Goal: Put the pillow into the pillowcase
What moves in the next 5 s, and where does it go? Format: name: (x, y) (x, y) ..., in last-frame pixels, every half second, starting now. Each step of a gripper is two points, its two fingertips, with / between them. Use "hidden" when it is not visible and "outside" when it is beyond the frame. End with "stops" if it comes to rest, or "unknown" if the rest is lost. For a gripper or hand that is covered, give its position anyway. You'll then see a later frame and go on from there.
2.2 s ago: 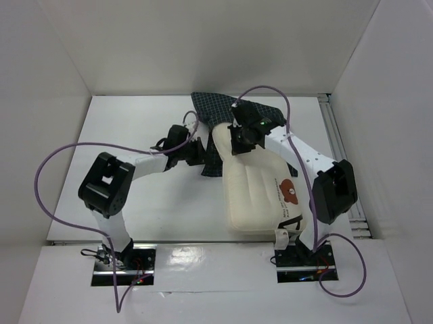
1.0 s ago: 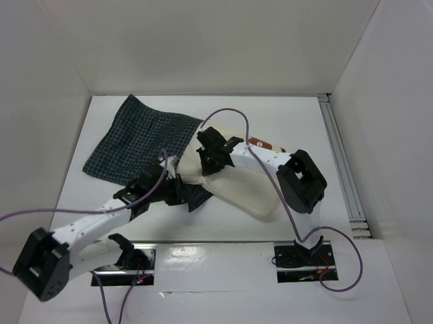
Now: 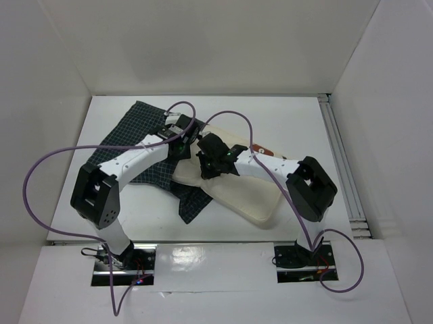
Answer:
cream pillow with bear print: (233, 176) (233, 176) (234, 176) (238, 179) (241, 181) (241, 181) (239, 181) (233, 179) (228, 175) stops
dark checked pillowcase: (152, 151) (152, 151) (159, 152) (159, 163) (158, 171) (157, 169) (155, 169) (163, 162) (183, 141) (174, 139) (173, 137)
robot's left gripper: (164, 157)/(181, 156) (166, 158)/(182, 157) (177, 154)/(177, 154) (199, 152)/(199, 152) (178, 141)/(190, 138) (192, 138)/(208, 138) (200, 137)/(201, 137) (215, 141)/(215, 141) (233, 139)/(240, 140) (168, 144)/(190, 141) (161, 197)/(181, 189)
robot's right gripper: (203, 176)/(203, 176) (204, 176)/(204, 176) (205, 176)/(205, 176) (208, 171)/(208, 171) (207, 183)/(226, 177) (273, 158)/(294, 168) (269, 172)/(286, 183) (257, 172)/(257, 172) (260, 184)/(260, 184) (238, 151)/(262, 149) (199, 182)/(213, 171)

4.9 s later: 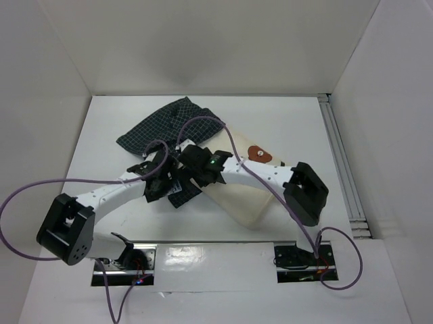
cream pillow with bear print: (231, 175) (232, 171) (234, 166) (235, 151) (236, 137) (238, 172) (223, 191) (202, 187) (180, 182) (173, 181) (179, 177)
dark checked pillowcase: (173, 137) (173, 135) (175, 133) (177, 135) (180, 141) (175, 148) (183, 147) (198, 142) (214, 137) (219, 136) (219, 133)
robot's left gripper: (159, 197)/(178, 190) (166, 192)/(185, 183) (183, 181)/(183, 181) (207, 169)/(207, 169) (221, 145)/(221, 145) (213, 199)/(216, 199) (185, 171)/(200, 168) (188, 173)/(202, 170) (183, 154)/(204, 154) (183, 174)/(203, 185) (200, 173)/(200, 173)
robot's right gripper: (195, 186)/(213, 171) (209, 166)/(209, 166) (212, 158)/(212, 158) (196, 141)/(196, 141) (204, 120)/(204, 120) (210, 176)/(210, 176) (244, 136)/(258, 139) (244, 176)/(244, 177) (224, 171)/(238, 175) (232, 184)/(247, 188) (226, 185)/(241, 191)

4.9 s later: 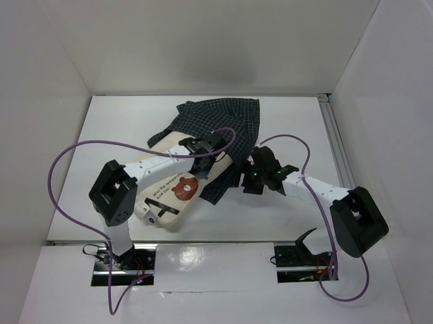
cream pillow with bear print: (177, 178) (185, 173) (186, 169) (187, 164) (189, 159) (202, 167) (208, 172) (237, 173) (249, 170) (253, 164) (254, 163)
dark checked pillowcase: (218, 134) (224, 130) (225, 126) (226, 121) (227, 115) (228, 122) stops
robot's left gripper: (198, 175)/(198, 175) (206, 160)/(206, 160) (209, 150)/(209, 150) (216, 144)/(216, 144) (201, 134)/(201, 134) (228, 155)/(228, 155) (204, 149)/(223, 144) (172, 182)/(187, 177) (165, 178)/(183, 169) (189, 177)/(209, 175) (194, 153)/(214, 156)
robot's right gripper: (228, 185)/(243, 191) (221, 179)/(235, 183) (222, 163)/(222, 163) (230, 193)/(230, 193) (212, 156)/(212, 156) (245, 186)/(245, 186) (247, 172)/(267, 174) (236, 157)/(258, 158) (212, 165)/(234, 159) (232, 151)/(232, 151) (236, 147)/(236, 147)

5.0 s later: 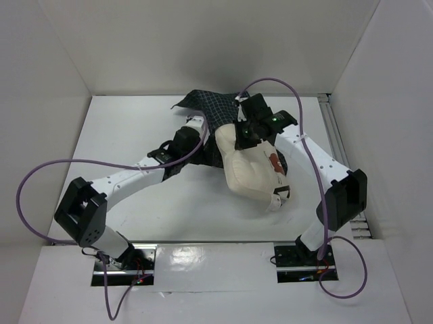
cream pillow with bear print: (254, 163) (258, 160) (258, 160) (259, 161) (261, 161) (263, 160) (263, 160) (259, 160) (241, 163) (232, 167) (229, 172)
dark checked pillowcase: (226, 122) (229, 121) (229, 121) (229, 122) (229, 124) (229, 125) (227, 125) (220, 126) (189, 130) (175, 133) (171, 137)
robot's left gripper: (193, 151)/(214, 155) (215, 151)/(224, 154) (210, 158)/(214, 160) (205, 144)/(217, 154) (212, 139)/(218, 149) (226, 154)/(228, 162) (228, 159)/(228, 159) (225, 160)/(225, 160) (210, 191)/(210, 191) (219, 149)/(219, 149) (198, 196)/(200, 196)
robot's right gripper: (237, 147)/(237, 147) (243, 145)/(243, 145) (244, 145)/(244, 145) (245, 147)/(245, 147) (246, 148)/(246, 148) (247, 148)/(247, 148) (247, 147)/(247, 147) (245, 143)/(245, 143) (213, 166)/(213, 166) (219, 117)/(219, 117) (197, 170)/(209, 169)

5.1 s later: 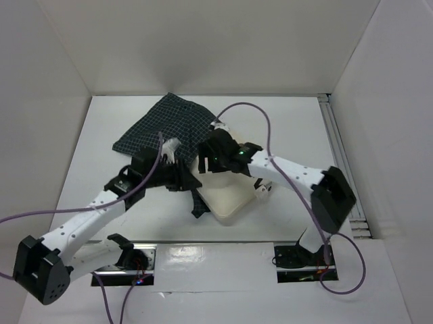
cream pillow with bear print: (229, 173) (229, 173) (229, 173) (227, 172) (220, 166) (226, 178) (211, 181) (210, 181) (200, 188) (180, 200) (178, 200)
dark checked pillowcase: (170, 138) (170, 138) (170, 138) (172, 138) (186, 140) (194, 142) (167, 151) (160, 148) stops
robot's left gripper: (195, 183)/(202, 183) (198, 148)/(209, 150) (196, 144)/(206, 147) (199, 138)/(200, 138) (233, 147)/(233, 147) (237, 155)/(237, 155) (214, 142)/(230, 147) (223, 152)/(242, 155) (223, 157)/(223, 157) (199, 173)/(199, 173) (196, 171)/(196, 171)
robot's right gripper: (200, 167)/(218, 166) (247, 175)/(265, 182) (250, 185)/(268, 196) (238, 190)/(253, 202) (231, 171)/(231, 171) (243, 193)/(243, 193) (217, 190)/(234, 194) (258, 172)/(278, 181) (265, 166)/(283, 176) (221, 175)/(240, 172) (212, 174)/(229, 168)

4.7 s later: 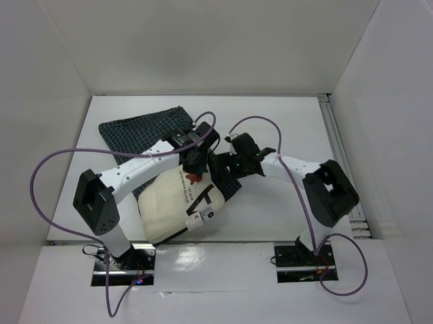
cream pillow with bear print: (179, 200) (178, 200) (178, 195) (181, 186) (195, 183) (202, 184) (202, 185) (212, 174) (217, 171) stops
dark checked pillowcase: (158, 151) (158, 151) (181, 158) (195, 162) (203, 165) (203, 164) (201, 160) (204, 149) (206, 149) (207, 151) (203, 154)
robot's left gripper: (198, 173)/(198, 173) (195, 170)/(195, 170) (201, 166)/(201, 166) (208, 169)/(208, 169) (217, 154)/(217, 154) (208, 168)/(229, 168) (146, 179)/(165, 172) (152, 203)/(169, 195) (155, 198)/(171, 190) (163, 195)/(181, 188) (185, 178)/(185, 178)
robot's right gripper: (219, 180)/(237, 174) (213, 169)/(213, 169) (213, 175)/(213, 175) (226, 191)/(226, 191) (235, 210)/(235, 210) (231, 201)/(250, 199) (197, 196)/(217, 190) (216, 179)/(237, 176) (196, 182)/(198, 181) (199, 169)/(199, 169) (196, 166)/(196, 166)

